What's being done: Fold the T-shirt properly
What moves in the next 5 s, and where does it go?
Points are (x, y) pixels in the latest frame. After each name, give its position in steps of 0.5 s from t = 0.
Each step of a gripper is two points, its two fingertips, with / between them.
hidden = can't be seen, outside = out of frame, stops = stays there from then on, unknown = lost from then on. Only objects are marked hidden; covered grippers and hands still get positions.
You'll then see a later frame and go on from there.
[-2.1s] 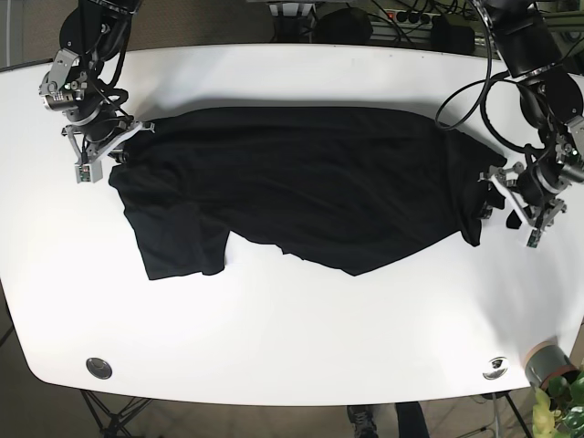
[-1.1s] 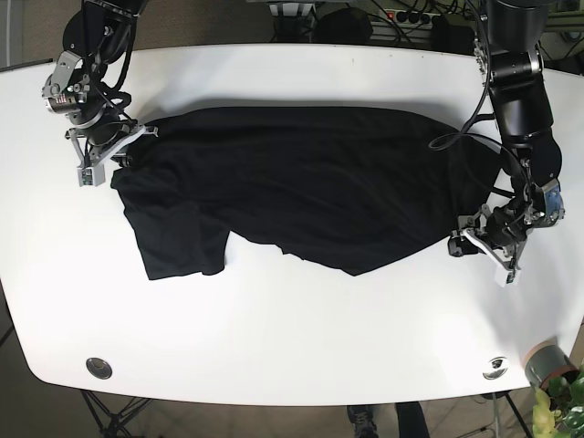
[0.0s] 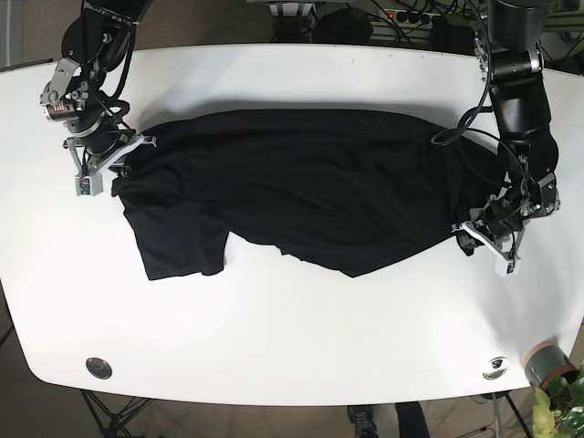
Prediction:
black T-shirt: (306, 187) (312, 224) (324, 297) (347, 383) (351, 388) (337, 294) (328, 230) (325, 213) (323, 196) (321, 185) (322, 185)
robot's left gripper: (468, 248)/(467, 248) (502, 291)/(501, 291) (561, 378)/(560, 379) outside outside outside outside outside (582, 142)/(559, 148) (568, 152)/(541, 151) (550, 230)/(521, 226)
robot's right gripper: (133, 175)/(130, 175) (125, 225)/(123, 225) (113, 335)/(111, 335) outside outside (103, 314)/(100, 314) (123, 207)/(120, 207) (126, 167)/(124, 167) (128, 161)/(125, 161) (127, 170)/(125, 170) (132, 173)/(130, 173)

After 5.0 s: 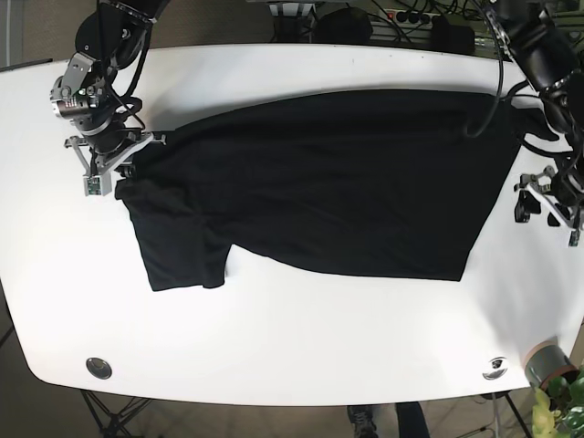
black T-shirt: (322, 185) (322, 185) (322, 185) (326, 187) (333, 191) (343, 211) (356, 254) (365, 351) (351, 409) (325, 335) (323, 289)
robot's left gripper: (550, 230)/(521, 226) (505, 257)/(480, 256) (483, 252)/(459, 253) (452, 256)/(428, 256) (437, 250)/(435, 250) (485, 275)/(484, 275) (527, 323)/(525, 324) outside/(582, 422) outside (562, 350)/(560, 350) (544, 242)/(542, 242)
robot's right gripper: (132, 173)/(130, 173) (132, 173)/(130, 173) (132, 172)/(129, 172) (132, 174)/(129, 174) (131, 180)/(128, 180) (121, 223)/(119, 223) (121, 309)/(118, 309) outside outside (85, 376)/(82, 377) (119, 237)/(117, 237)

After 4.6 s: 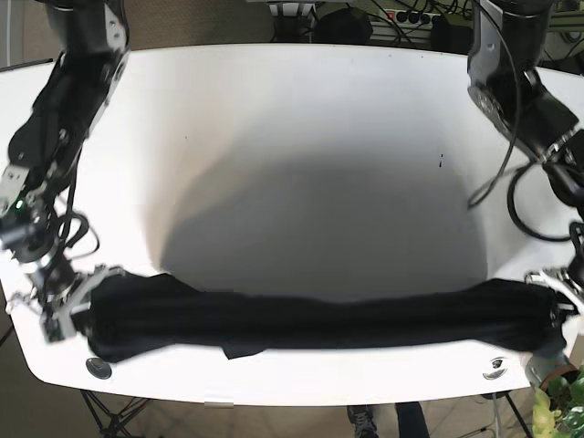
black T-shirt: (319, 320) (323, 281) (327, 242) (330, 207) (330, 194) stops
robot's left gripper: (555, 329)/(552, 329) (546, 229)/(544, 229) (543, 171)/(541, 171) (537, 150)/(535, 150) (547, 132)/(521, 128) (556, 175)/(530, 173) (545, 195)/(519, 192) (546, 193)/(520, 191) (566, 209)/(541, 216) (553, 233)/(531, 242) (535, 229)/(513, 237)
robot's right gripper: (88, 345)/(85, 346) (126, 222)/(123, 222) (144, 157)/(141, 157) (151, 127)/(149, 127) (165, 117)/(135, 116) (158, 166)/(118, 163) (156, 222)/(116, 223) (173, 227)/(137, 229) (188, 231)/(162, 232) (186, 226)/(176, 226) (182, 225)/(180, 225)

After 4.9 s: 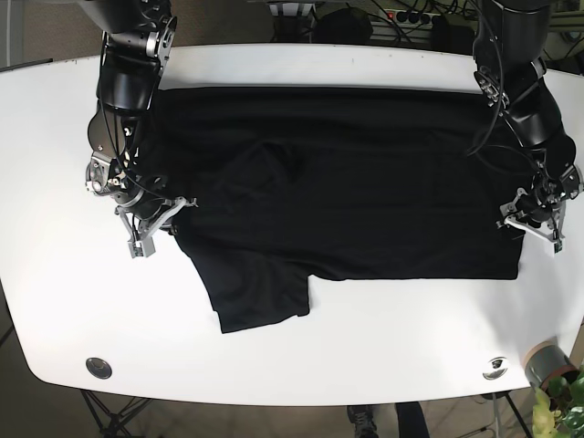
black T-shirt: (330, 193) (330, 193) (330, 193) (330, 224) (330, 256) (330, 288) (329, 386) (334, 389) (329, 330) (321, 261) (321, 247)
robot's left gripper: (533, 231)/(511, 239) (541, 225)/(520, 233) (508, 238)/(486, 241) (499, 238)/(498, 238) (518, 255)/(517, 255) (537, 344)/(535, 344) outside (582, 421)/(581, 421) (553, 329)/(552, 329) (535, 242)/(534, 242) (531, 178)/(530, 178)
robot's right gripper: (182, 225)/(180, 225) (182, 225)/(180, 225) (182, 225)/(180, 225) (182, 225)/(180, 225) (178, 245)/(176, 246) (137, 340)/(135, 340) outside outside (100, 330)/(98, 330) (120, 232)/(117, 233) (127, 174)/(125, 175)

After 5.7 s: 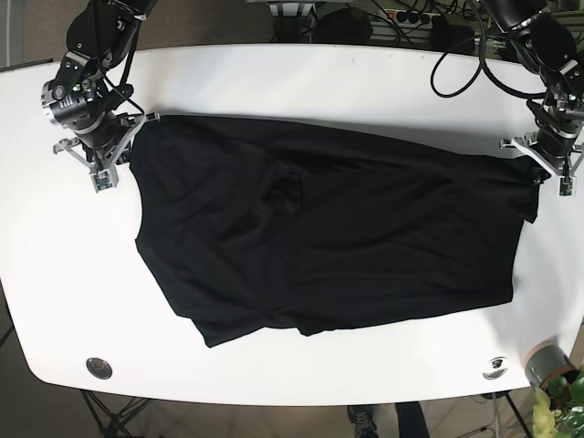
black T-shirt: (321, 228) (321, 228) (321, 228) (320, 226) (316, 216) (313, 207) (310, 201) (310, 201) (310, 201) (311, 199) (314, 193)
robot's left gripper: (536, 185)/(535, 184) (535, 183)/(534, 183) (535, 183)/(534, 183) (537, 183)/(536, 183) (533, 164)/(532, 164) (545, 131)/(520, 129) (562, 118)/(532, 117) (528, 153)/(497, 147) (512, 139)/(482, 135) (511, 127)/(481, 123) (516, 110)/(486, 102)
robot's right gripper: (125, 159)/(123, 159) (172, 134)/(136, 146) (179, 125)/(147, 134) (163, 131)/(161, 132) (131, 140)/(129, 141) (133, 123)/(131, 124) (133, 110)/(128, 112) (131, 115)/(96, 123) (151, 115)/(116, 123) (142, 104)/(135, 106) (137, 83)/(128, 85)

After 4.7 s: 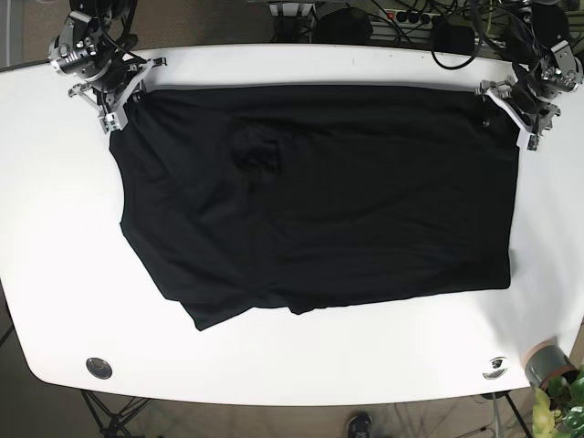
robot's left gripper: (509, 118)/(479, 111) (517, 111)/(486, 104) (531, 174)/(498, 165) (547, 224)/(513, 220) (542, 241)/(508, 241) (544, 237)/(510, 237) (543, 231)/(509, 231) (551, 232)/(518, 232) (570, 252)/(539, 260) (550, 251)/(524, 261) (529, 250)/(503, 260)
robot's right gripper: (141, 96)/(134, 97) (147, 82)/(116, 90) (139, 144)/(100, 153) (151, 226)/(119, 235) (178, 286)/(148, 293) (185, 296)/(156, 298) (180, 281)/(151, 283) (203, 280)/(174, 282) (202, 281)/(188, 282) (193, 281)/(191, 281) (190, 280)/(187, 280)

